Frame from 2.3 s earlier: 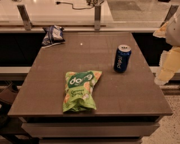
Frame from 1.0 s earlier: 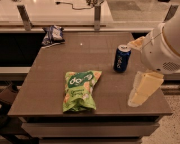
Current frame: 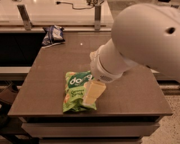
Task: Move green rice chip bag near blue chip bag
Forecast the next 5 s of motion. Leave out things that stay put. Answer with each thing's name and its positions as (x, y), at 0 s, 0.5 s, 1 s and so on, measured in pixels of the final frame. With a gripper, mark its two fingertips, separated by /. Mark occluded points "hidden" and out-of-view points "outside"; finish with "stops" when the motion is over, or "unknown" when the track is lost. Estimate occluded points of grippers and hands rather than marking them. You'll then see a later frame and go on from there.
green rice chip bag: (80, 91) (79, 89) (77, 87) (76, 85) stops
robot gripper: (87, 104)/(91, 55) (90, 106)/(93, 60) (93, 108)/(94, 66) (95, 110)/(96, 70) (95, 110)/(95, 71) (95, 110)/(95, 73) (96, 109)/(96, 72) (96, 108)/(97, 69) (96, 107)/(97, 66) (96, 106)/(97, 64) (90, 108)/(92, 64)

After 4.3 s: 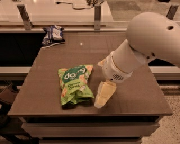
green rice chip bag: (75, 85) (75, 85) (75, 85) (73, 85) (71, 84) (68, 83) (68, 82) (72, 73) (74, 60) (80, 46) (89, 30)
robot gripper: (98, 106)/(98, 64) (92, 107)/(94, 64) (85, 105)/(88, 67) (77, 102)/(82, 71) (75, 97)/(78, 75) (75, 93)/(76, 79) (75, 92)/(77, 80) (79, 82)/(81, 70) (83, 68)/(85, 56) (88, 53)/(91, 42) (96, 35)/(100, 25)

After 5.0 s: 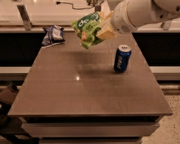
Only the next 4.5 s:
green rice chip bag: (89, 30) (86, 27) (81, 22) (78, 18) (79, 18) (80, 20) (76, 23) (73, 29) (73, 34) (73, 35)
robot gripper: (96, 35)/(100, 25) (93, 32)/(96, 22) (89, 26)/(91, 17) (85, 21)/(87, 12) (85, 21)/(86, 13) (84, 22)/(85, 15) (80, 25)/(82, 18) (76, 30)/(78, 24) (76, 35)/(78, 29) (76, 36)/(78, 30)

